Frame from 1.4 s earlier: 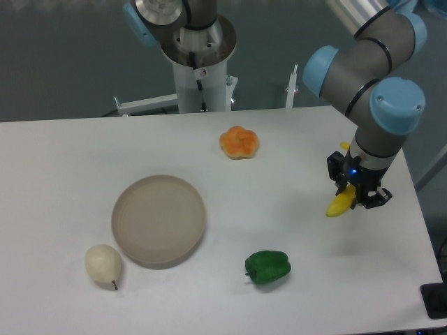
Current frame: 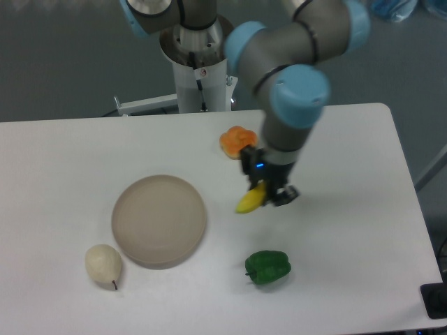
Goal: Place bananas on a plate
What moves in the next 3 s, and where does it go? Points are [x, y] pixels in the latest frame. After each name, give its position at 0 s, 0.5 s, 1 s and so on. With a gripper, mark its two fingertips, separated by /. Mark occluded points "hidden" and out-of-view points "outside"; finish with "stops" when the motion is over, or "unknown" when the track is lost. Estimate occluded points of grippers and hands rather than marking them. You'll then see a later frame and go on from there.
yellow banana: [265, 184] [179, 216] [161, 209] [162, 218] stops
robot gripper: [255, 189]/[271, 202] [163, 219]/[177, 234] [145, 217]/[160, 232] [147, 225]/[161, 239] [195, 214]/[218, 233] [244, 203]/[275, 227] [282, 194]/[320, 222]

